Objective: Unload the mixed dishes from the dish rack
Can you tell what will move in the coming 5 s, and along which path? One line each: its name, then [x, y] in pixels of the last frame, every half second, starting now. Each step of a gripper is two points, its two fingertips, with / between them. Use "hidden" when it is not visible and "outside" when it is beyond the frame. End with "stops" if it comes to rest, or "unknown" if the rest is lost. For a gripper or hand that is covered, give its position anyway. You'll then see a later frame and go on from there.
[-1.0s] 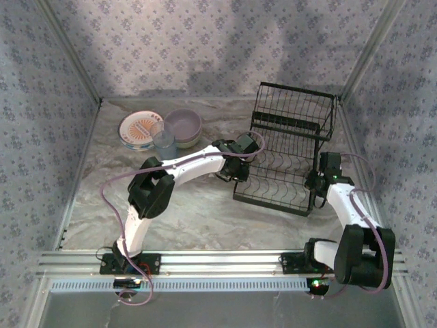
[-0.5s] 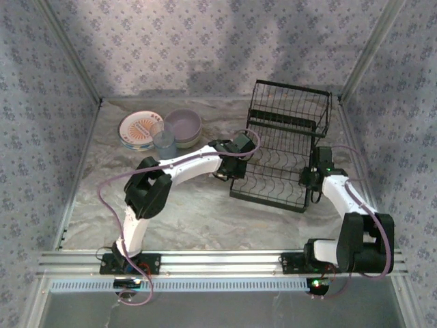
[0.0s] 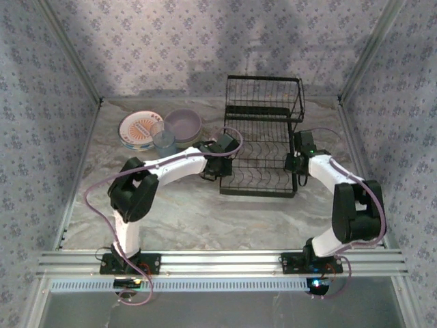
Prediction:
black wire dish rack: [261, 137] [245, 131] [240, 128] stops
robot's left gripper: [222, 172]/[222, 172] [213, 170]/[213, 170] [208, 168]/[208, 168] [205, 164]/[205, 164] [204, 163]/[205, 162] [202, 169]/[214, 167] [194, 164]/[217, 161] [188, 165]/[211, 164] [136, 158]/[162, 157] [89, 158]/[122, 152] [92, 165]/[117, 153]
robot's right gripper: [293, 166]/[294, 167] [280, 154]/[280, 154] [274, 152]/[275, 152] [273, 151]/[273, 151] [272, 151]/[273, 151] [268, 150]/[274, 152] [263, 139]/[283, 148] [273, 138]/[295, 146] [284, 154]/[307, 161] [288, 155]/[311, 163] [290, 155]/[313, 163]

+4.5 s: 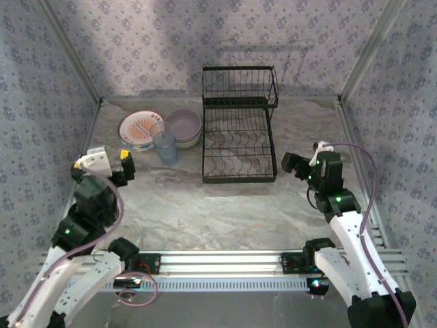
robot's left gripper: [89, 158]/[122, 151] [92, 165]/[117, 153] [101, 174]/[124, 163] [105, 168]/[128, 158] [116, 160]/[140, 155] stops
robot's right gripper: [288, 155]/[311, 162] [290, 155]/[313, 163] [288, 157]/[310, 163] [290, 160]/[314, 166] [297, 160]/[321, 166] [295, 158]/[319, 163] [292, 156]/[315, 158] stops

